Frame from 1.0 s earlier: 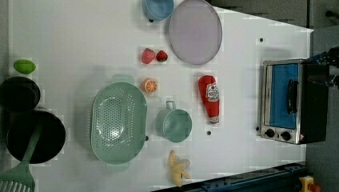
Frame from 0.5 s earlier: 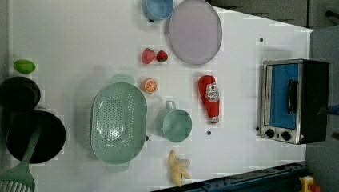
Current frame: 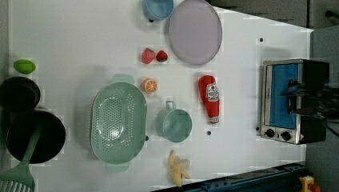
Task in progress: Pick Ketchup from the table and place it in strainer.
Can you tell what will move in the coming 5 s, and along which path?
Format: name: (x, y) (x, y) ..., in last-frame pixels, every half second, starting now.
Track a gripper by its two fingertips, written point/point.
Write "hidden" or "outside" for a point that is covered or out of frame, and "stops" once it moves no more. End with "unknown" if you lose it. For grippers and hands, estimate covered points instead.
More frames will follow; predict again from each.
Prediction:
red ketchup bottle: (210, 97) (210, 97) (210, 97) (210, 97) (219, 97) (231, 97) (243, 98) (251, 95) (230, 101) (169, 126) (136, 123)
robot gripper: (280, 94)/(293, 112) (246, 96)/(261, 95) (226, 98)/(240, 97) (207, 100)/(219, 100) (212, 100)/(223, 100) (223, 100)/(233, 100) (234, 100)/(243, 99) (238, 97)/(249, 98) (216, 104)/(226, 106) (155, 129)/(164, 132) (122, 124)/(131, 127)

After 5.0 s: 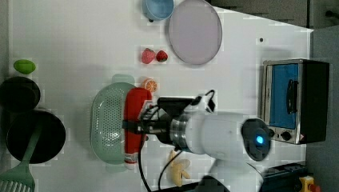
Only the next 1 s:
red ketchup bottle: (137, 124) (118, 120) (117, 120)
robot gripper: (123, 125)/(131, 127) (117, 120)/(126, 120) (147, 111)/(158, 113)

